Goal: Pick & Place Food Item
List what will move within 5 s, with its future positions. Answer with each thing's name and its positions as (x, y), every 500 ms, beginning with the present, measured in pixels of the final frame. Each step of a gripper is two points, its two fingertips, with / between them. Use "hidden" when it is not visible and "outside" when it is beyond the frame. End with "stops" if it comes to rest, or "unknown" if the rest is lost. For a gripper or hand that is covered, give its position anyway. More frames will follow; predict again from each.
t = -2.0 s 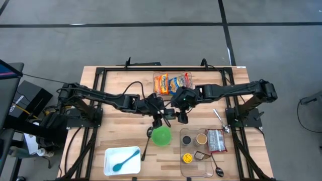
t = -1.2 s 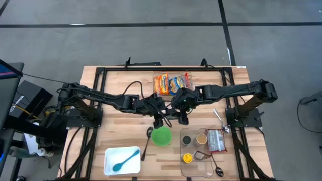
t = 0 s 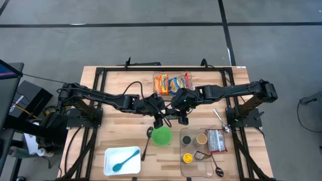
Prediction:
robot's left gripper: (168, 109)/(169, 114) (166, 107)/(168, 116) (160, 106)/(163, 115) (155, 107)/(158, 116) (149, 108)/(151, 116) (144, 101)/(147, 109) (138, 93)/(139, 96) (123, 93)/(123, 93) (120, 95)/(120, 95) (125, 100)/(125, 100) (126, 100)/(126, 100)

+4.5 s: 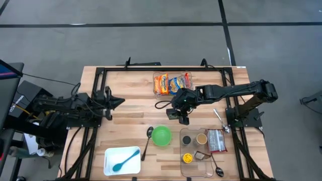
small dark box: (172, 114) (170, 115) (169, 117) (168, 125) (169, 134) (181, 149) (192, 156) (202, 162) (201, 165) (200, 162) (200, 160)
robot's right gripper: (173, 115)/(172, 111) (172, 115)/(172, 110) (169, 118)/(168, 114) (167, 122)/(166, 117) (170, 135)/(169, 130) (181, 151)/(180, 146) (195, 158)/(195, 153) (203, 164)/(204, 159) (201, 168)/(201, 163) stops

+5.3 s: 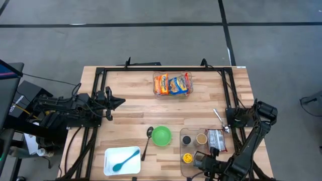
robot's right gripper: (199, 168)/(200, 162) (199, 168)/(200, 161) (199, 168)/(201, 161) (198, 167)/(198, 159) (186, 157)/(187, 154) (174, 148)/(174, 148) (156, 140)/(156, 140) (156, 121)/(156, 121) (173, 118)/(173, 118) (185, 120)/(185, 120) (177, 123)/(177, 123)

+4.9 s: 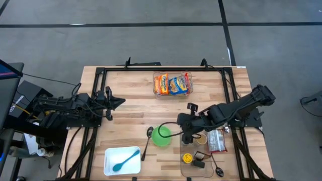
robot's right gripper: (180, 122)/(180, 122) (173, 121)/(173, 121) (191, 114)/(191, 114) (208, 119)/(208, 119) (214, 125)/(214, 125) (215, 128)/(215, 128) (215, 130)/(217, 130) (216, 131)/(220, 130) (214, 132)/(218, 132) (214, 133)/(216, 132) (215, 132)/(215, 132)

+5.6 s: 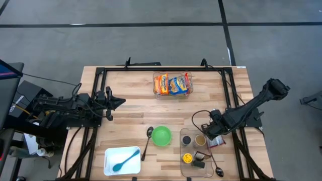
red and silver snack packet: (214, 136) (210, 127) (207, 118) (204, 111) (196, 107) (189, 100) (182, 84) (175, 78) (177, 83) stops
robot's right gripper: (213, 127)/(213, 127) (208, 117)/(208, 117) (207, 110)/(207, 110) (205, 105)/(205, 105) (202, 100)/(202, 100) (189, 94)/(189, 94) (177, 74)/(177, 74) (175, 69)/(175, 69) (175, 74)/(175, 74) (176, 76)/(176, 76) (175, 76)/(178, 75)

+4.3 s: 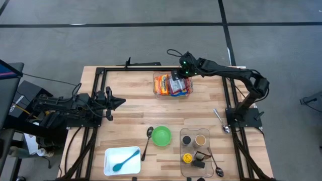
robot's right gripper: (176, 75)/(176, 75) (175, 76)/(178, 75) (176, 74)/(179, 73) (174, 77)/(176, 76) (172, 86)/(172, 86) (172, 85)/(172, 85) (181, 93)/(181, 93) (200, 100)/(200, 100) (207, 97)/(207, 97) (206, 97)/(206, 97) (211, 95)/(211, 95)

